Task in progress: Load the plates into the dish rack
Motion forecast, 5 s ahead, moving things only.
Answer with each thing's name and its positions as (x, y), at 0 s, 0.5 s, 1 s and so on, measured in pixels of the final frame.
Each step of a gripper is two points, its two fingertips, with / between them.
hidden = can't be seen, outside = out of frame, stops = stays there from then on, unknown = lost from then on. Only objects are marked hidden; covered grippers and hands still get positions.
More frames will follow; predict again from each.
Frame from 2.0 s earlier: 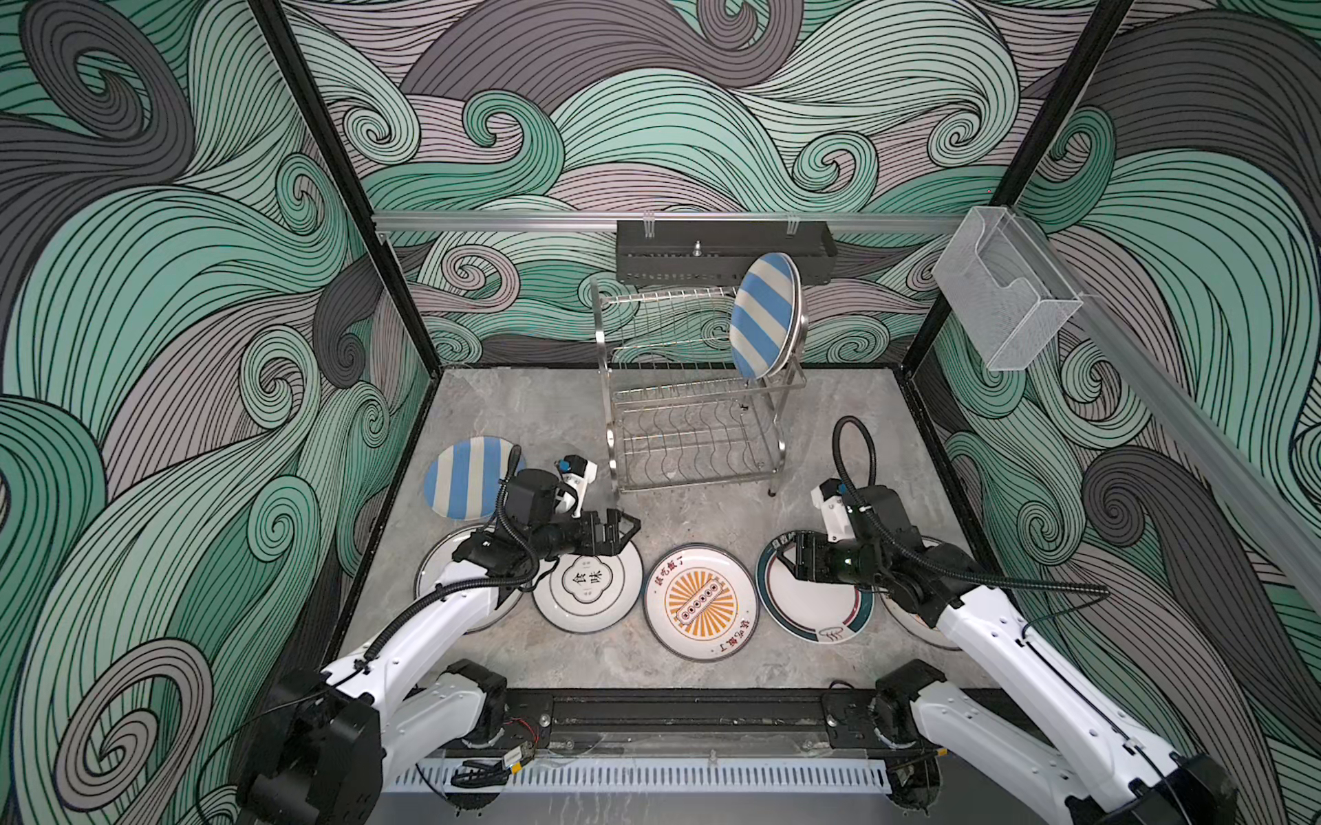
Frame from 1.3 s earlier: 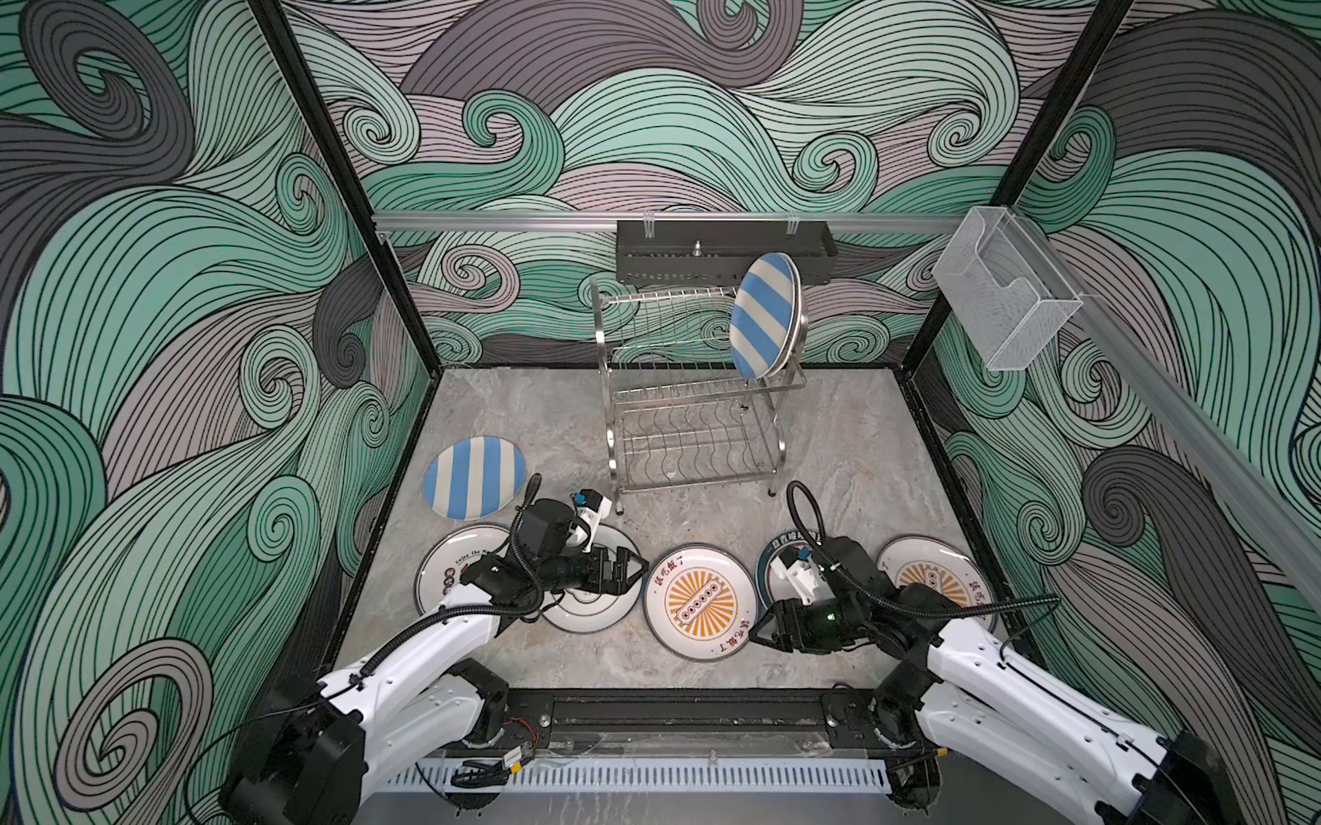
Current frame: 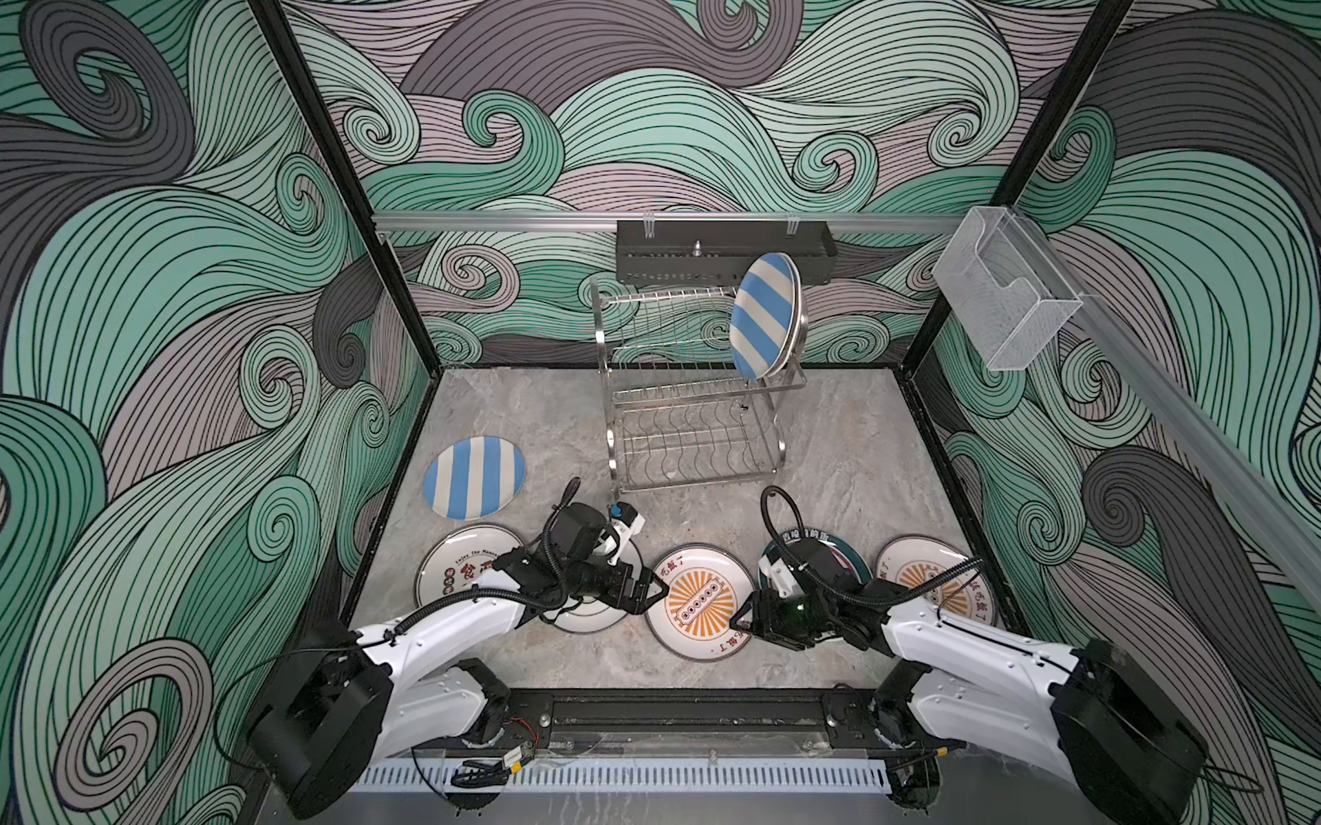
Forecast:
white plate with orange sunburst: (700, 602) (700, 601) (698, 596) (701, 590) (715, 581) (729, 571) (729, 499) (722, 338) (747, 270) (739, 281) (732, 285)
robot's left gripper: (632, 572)/(668, 589) (635, 575)/(670, 594) (636, 576)/(670, 595) (641, 546)/(678, 565) (664, 549)/(699, 567) (656, 527)/(695, 546) (573, 484)/(616, 482) (573, 479)/(613, 474) (584, 480)/(622, 476) (591, 487)/(627, 485) (598, 490)/(635, 490)
robot's right gripper: (731, 626)/(755, 635) (738, 624)/(749, 629) (744, 618)/(748, 620) (757, 603)/(759, 604) (768, 596)/(770, 597) (777, 586)/(778, 587) (785, 511)/(786, 511) (783, 355)/(785, 355) (799, 293)/(802, 292) (786, 301)/(790, 301) (773, 299)/(776, 298)

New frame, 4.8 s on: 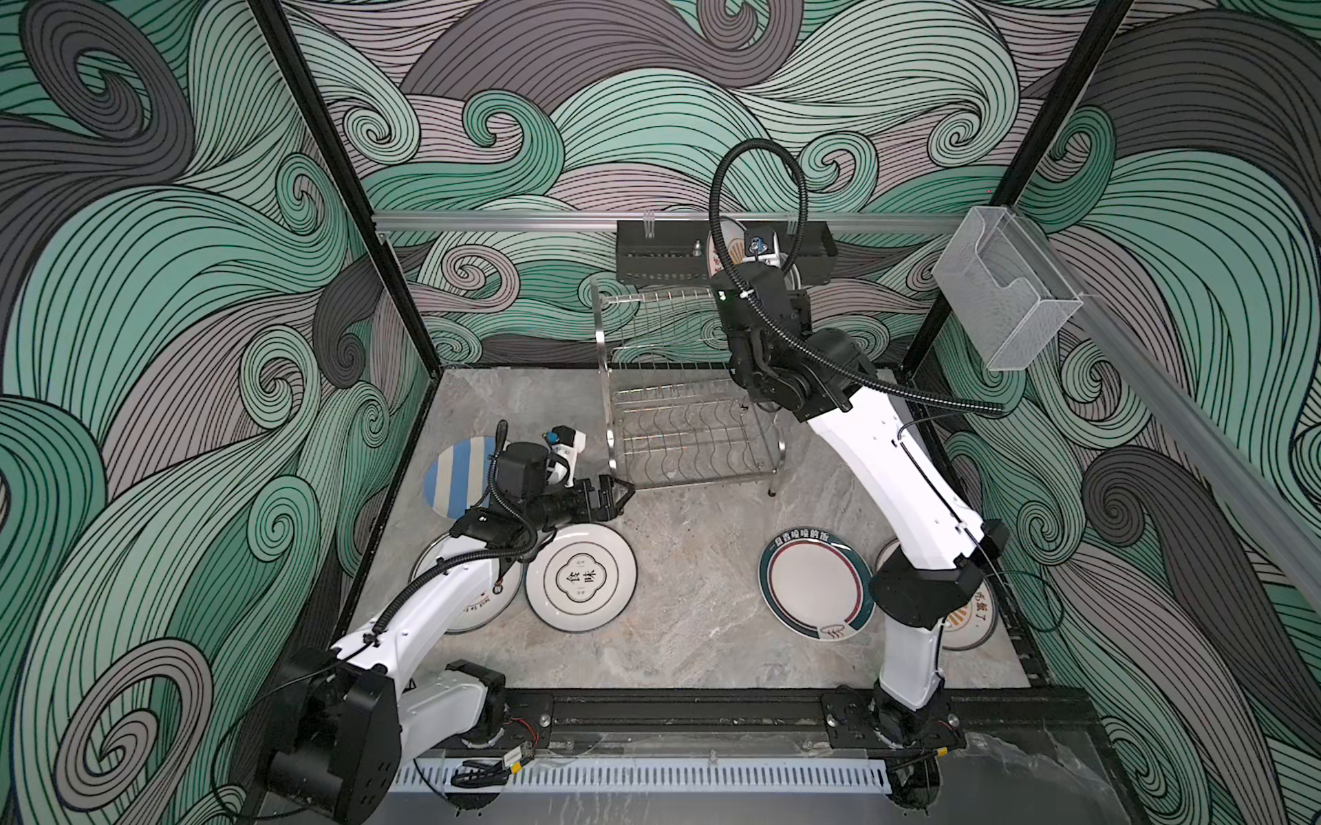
white plate with orange sunburst: (733, 283) (733, 289) (738, 298) (737, 305) (742, 314) stops
robot's right gripper: (775, 296)/(779, 295) (773, 302)/(776, 302) (774, 310)/(777, 310) (772, 316)/(775, 316) (764, 318)/(774, 317) (752, 319)/(771, 318) (747, 322)/(797, 313) (773, 493)/(821, 475) (759, 581)/(801, 570) (743, 597)/(784, 585) (724, 590)/(762, 579)

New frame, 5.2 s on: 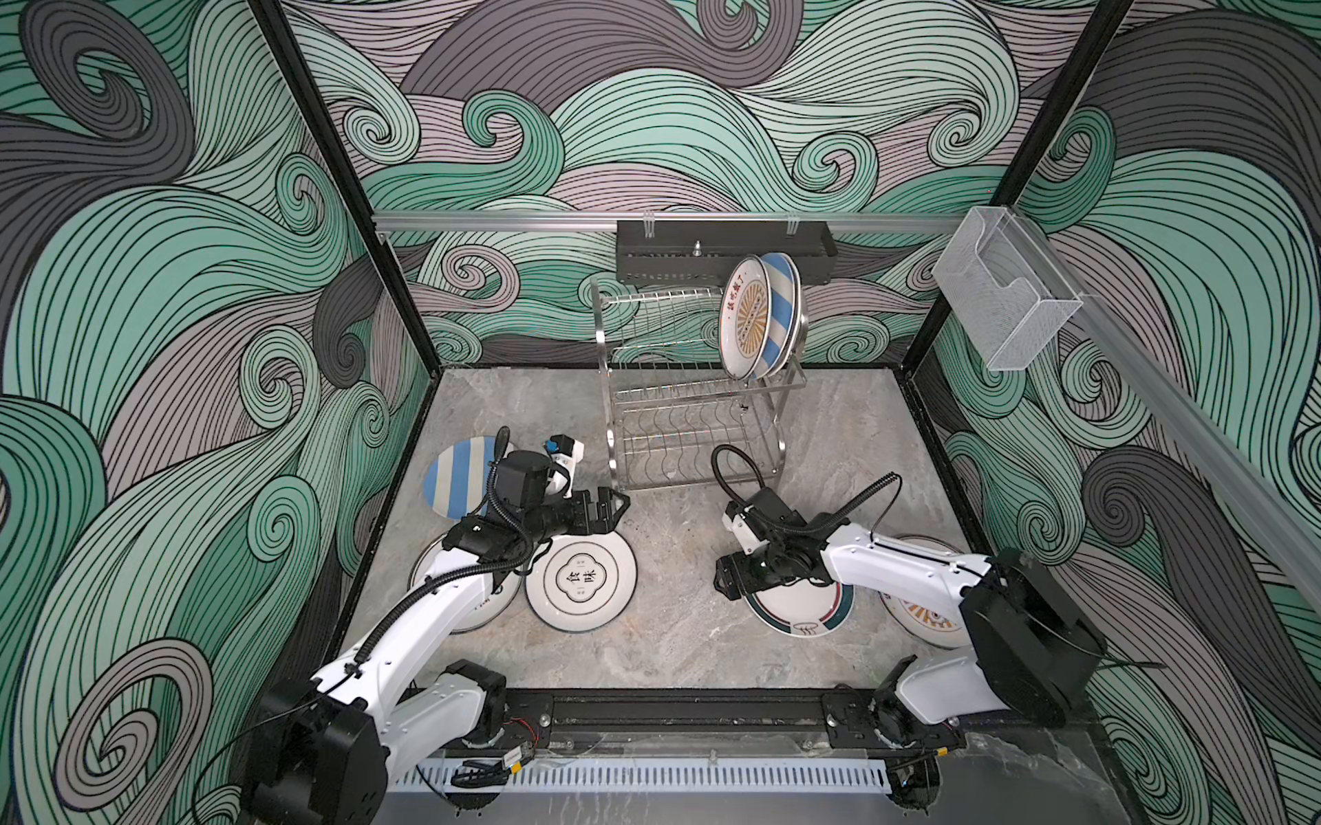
white plate with teal rim: (797, 582) (762, 575) (762, 575) (762, 575) (762, 575) (759, 574) (750, 572) (743, 566) (729, 513) (709, 430) (689, 347)
robot's left gripper: (589, 499)/(629, 501) (584, 497)/(625, 499) (590, 508)/(629, 510) (604, 536)/(643, 540) (612, 541)/(650, 546) (613, 539)/(651, 545) (616, 533)/(654, 539) (611, 524)/(651, 532) (588, 500)/(631, 505) (556, 472)/(599, 468) (579, 475)/(617, 472)
robot's right gripper: (716, 587)/(752, 575) (674, 574)/(705, 560) (745, 548)/(787, 541) (795, 578)/(834, 588) (791, 581)/(819, 598) (782, 571)/(804, 586) (788, 579)/(798, 586) (786, 575)/(789, 577) (786, 562)/(788, 563) (779, 470)/(781, 470) (747, 347)/(750, 347)

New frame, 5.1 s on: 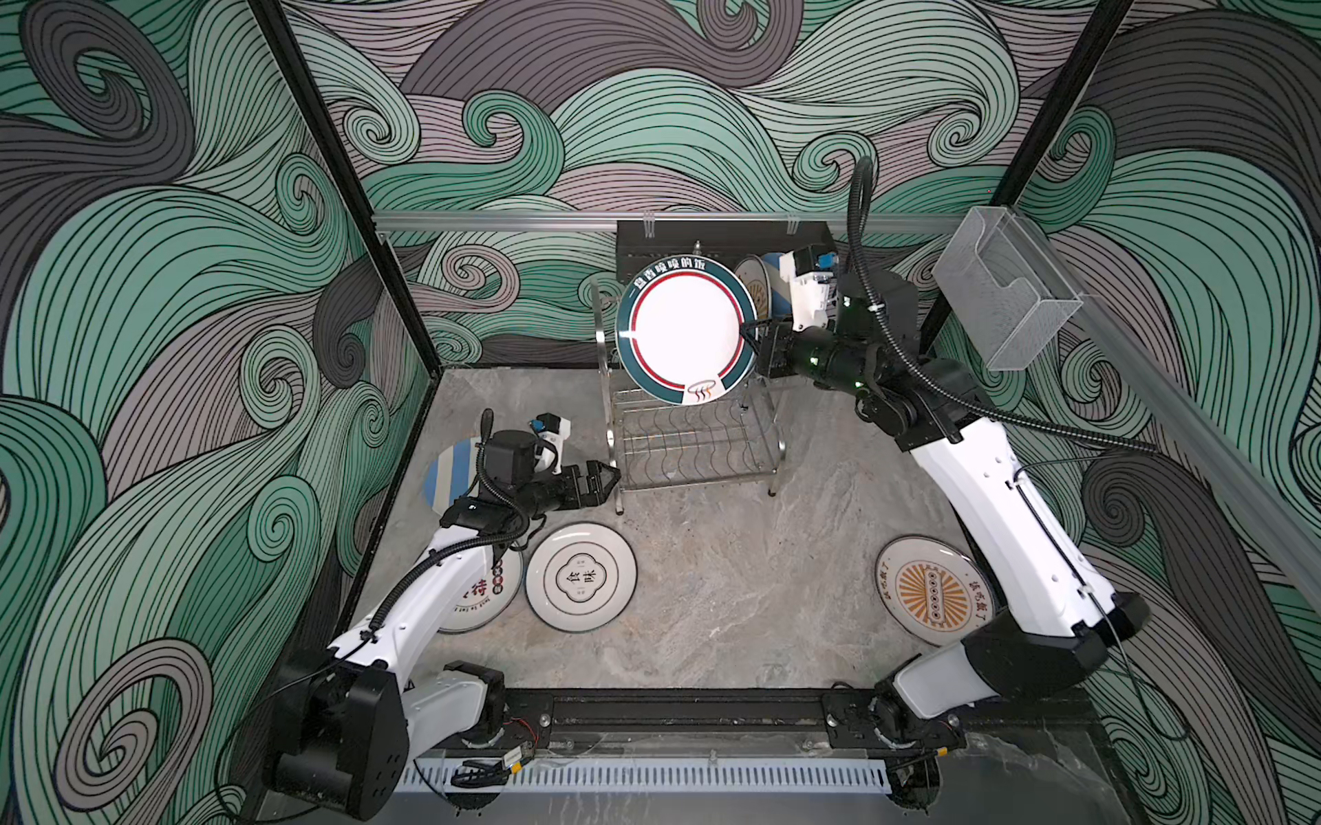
white plate with teal rim: (685, 330) (710, 281) (717, 283) (721, 289) (720, 297) (723, 303) (726, 310) (731, 320) stops
robot's left gripper: (581, 476)/(619, 473) (584, 476)/(621, 474) (589, 484)/(626, 484) (597, 491)/(634, 492) (600, 493)/(638, 496) (601, 494)/(639, 497) (600, 494)/(638, 497) (600, 494)/(638, 497) (597, 493)/(636, 496) (593, 490)/(633, 493) (598, 477)/(638, 480)
robot's right gripper: (743, 328)/(746, 328) (764, 271)/(768, 270) (764, 283)/(768, 282) (762, 285)/(765, 284) (750, 295)/(753, 294) (756, 301)/(759, 301) (752, 305)/(755, 304) (743, 307)/(759, 305) (729, 305)/(766, 298) (779, 337)/(826, 328) (838, 458)/(887, 454)

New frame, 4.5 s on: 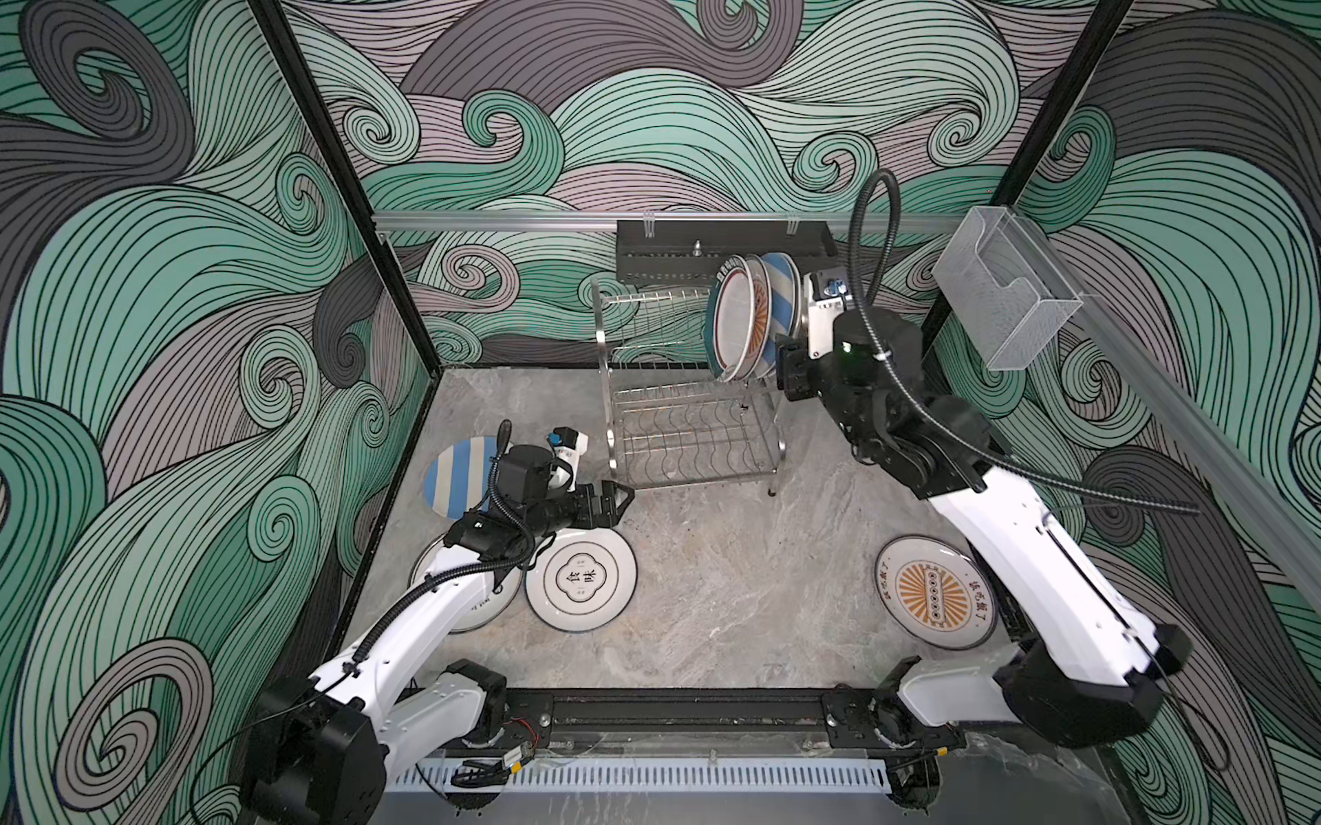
white plate with orange sunburst: (935, 592) (935, 592) (935, 592) (935, 592) (935, 592) (931, 591) (905, 582) (853, 561) (815, 547) (793, 538) (793, 538)
robot's right gripper: (779, 337)/(826, 328) (838, 458)/(887, 454) (853, 522)/(895, 536) (855, 540)/(894, 562) (857, 549)/(895, 575) (856, 549)/(894, 575) (833, 533)/(867, 558) (772, 539)/(803, 556) (735, 548)/(763, 558) (753, 532)/(784, 540) (816, 493)/(853, 509)

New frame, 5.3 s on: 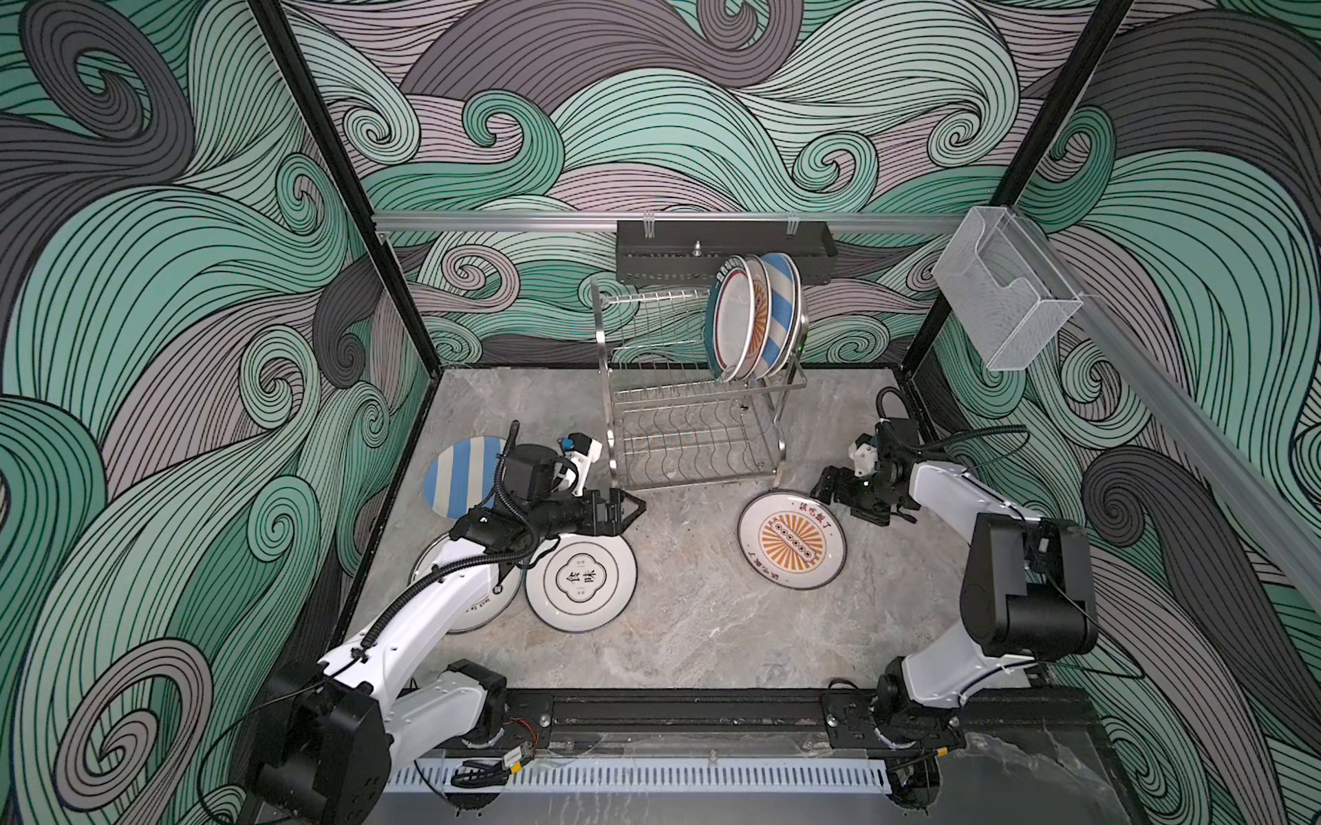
white plate with orange sunburst: (793, 538) (788, 541) (778, 544) (771, 544) (762, 539) (758, 532) (768, 534) (733, 495) (702, 367) (710, 307) (711, 285)
robot's left gripper: (609, 501)/(644, 506) (611, 504)/(647, 508) (615, 501)/(650, 505) (615, 502)/(651, 506) (615, 494)/(651, 499) (605, 469)/(645, 473) (596, 465)/(637, 467) (552, 448)/(595, 442) (561, 458)/(600, 450) (581, 468)/(614, 461) (608, 467)/(639, 467)
robot's right gripper: (812, 496)/(850, 511) (799, 510)/(833, 527) (792, 543)/(821, 562) (796, 554)/(813, 569) (798, 552)/(805, 560) (797, 549)/(798, 551) (811, 549)/(812, 551) (784, 499)/(785, 499) (761, 372)/(764, 372) (763, 292)/(767, 292) (763, 287)/(768, 287)

